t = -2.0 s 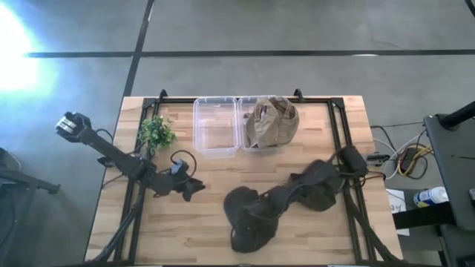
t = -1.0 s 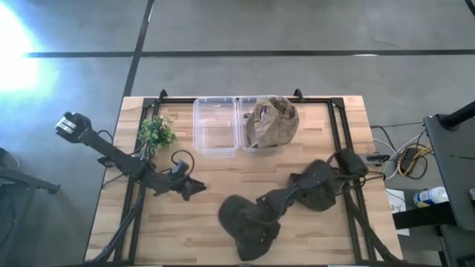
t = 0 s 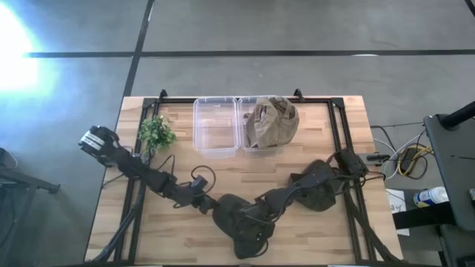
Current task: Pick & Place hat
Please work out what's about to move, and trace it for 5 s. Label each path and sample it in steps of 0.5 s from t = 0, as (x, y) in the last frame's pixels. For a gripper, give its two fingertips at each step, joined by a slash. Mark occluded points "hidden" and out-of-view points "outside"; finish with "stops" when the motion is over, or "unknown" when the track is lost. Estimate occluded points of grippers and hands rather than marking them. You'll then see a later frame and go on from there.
black baseball cap: (243, 225) (243, 225) (240, 208) (237, 191) (221, 129) (211, 123) (211, 129) stops
robot's left gripper: (218, 203)/(220, 205) (221, 207)/(224, 209) (229, 211)/(229, 212) (222, 193)/(222, 193) (204, 143)/(204, 143) (203, 128)/(203, 129) (206, 134)/(206, 134) (200, 126)/(206, 129) (205, 132)/(210, 137) (204, 154)/(209, 160) (200, 172)/(204, 179)
robot's right gripper: (244, 228)/(239, 225) (244, 228)/(239, 225) (243, 219)/(238, 216) (247, 208)/(244, 202) (261, 164)/(263, 157) (264, 154)/(267, 148) (291, 169)/(294, 164) (306, 196)/(308, 189) (315, 204)/(317, 194) (295, 218)/(295, 215) (273, 209)/(273, 209)

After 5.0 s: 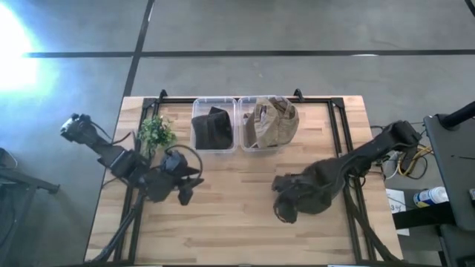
black baseball cap: (310, 190) (310, 189) (276, 195) (241, 201) (231, 207) (226, 215) (221, 222) (220, 223) (220, 223) (219, 223) (216, 203)
robot's left gripper: (200, 172)/(204, 179) (199, 180)/(203, 186) (189, 199)/(193, 205) (197, 209)/(199, 213) (198, 211)/(202, 215) (204, 198)/(209, 200) (206, 189)/(209, 192) (191, 207)/(195, 211) (194, 219)/(198, 224) (199, 221)/(201, 224) (194, 205)/(194, 205)
robot's right gripper: (273, 209)/(273, 209) (316, 185)/(316, 185) (271, 212)/(271, 212) (264, 200)/(264, 200) (263, 187)/(263, 187) (241, 212)/(241, 212) (239, 204)/(239, 204) (239, 205)/(239, 205) (240, 204)/(240, 204) (239, 204)/(239, 204) (236, 186)/(236, 186)

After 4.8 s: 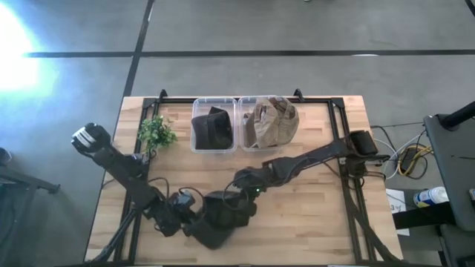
black baseball cap: (218, 220) (213, 178) (212, 184) (209, 190) (205, 198) (205, 202) (206, 203) (209, 204) (212, 205) stops
robot's left gripper: (200, 219)/(201, 219) (185, 181)/(186, 182) (192, 181)/(192, 181) (191, 187)/(193, 191) (178, 207)/(180, 214) (164, 203)/(170, 207) (167, 187)/(173, 188) (181, 188)/(184, 188) (184, 188)/(188, 188) (187, 190)/(190, 191) (191, 193)/(193, 195)
robot's right gripper: (238, 200)/(238, 200) (241, 165)/(241, 165) (246, 169)/(246, 169) (249, 170)/(249, 170) (250, 172)/(250, 172) (250, 172)/(250, 172) (245, 183)/(245, 183) (242, 191)/(242, 191) (244, 199)/(244, 199) (250, 216)/(250, 216) (244, 227)/(244, 227)

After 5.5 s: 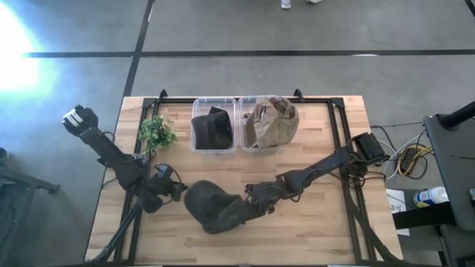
black baseball cap: (213, 208) (218, 210) (224, 217) (227, 216) (225, 196) (218, 153) (206, 121) (210, 122) (215, 127) stops
robot's left gripper: (185, 186)/(188, 188) (193, 190)/(195, 191) (201, 203)/(203, 204) (207, 206)/(207, 206) (203, 191)/(203, 191) (192, 162)/(192, 162) (176, 118)/(176, 118) (202, 116)/(202, 116) (212, 122)/(212, 122) (200, 115)/(203, 115) (195, 114)/(199, 118)
robot's right gripper: (242, 222)/(242, 222) (244, 218)/(244, 218) (239, 218)/(239, 218) (238, 214)/(238, 214) (258, 179)/(258, 179) (269, 169)/(269, 169) (272, 168)/(272, 168) (273, 167)/(273, 167) (274, 167)/(274, 167) (274, 167)/(274, 167) (274, 161)/(274, 161)

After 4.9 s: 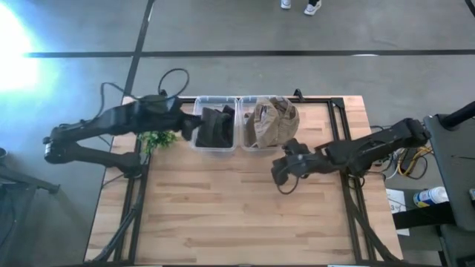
robot's left gripper: (199, 117)/(203, 119) (192, 131)/(192, 136) (185, 145)/(180, 150) (167, 142)/(162, 147) (169, 139)/(166, 145) (172, 141)/(169, 146) (172, 141)/(169, 146) (177, 149)/(175, 153) (188, 156)/(186, 162) (188, 158)/(187, 165) (188, 159)/(187, 166)
robot's right gripper: (273, 163)/(273, 163) (284, 148)/(284, 148) (291, 146)/(291, 146) (305, 140)/(305, 140) (309, 140)/(309, 140) (307, 144)/(307, 144) stops

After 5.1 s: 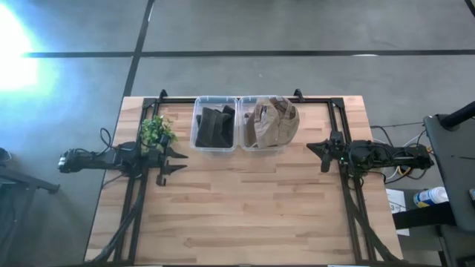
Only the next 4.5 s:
robot's right gripper: (306, 146)/(306, 146) (306, 146)/(306, 146) (305, 145)/(305, 145) (302, 156)/(302, 156) stops

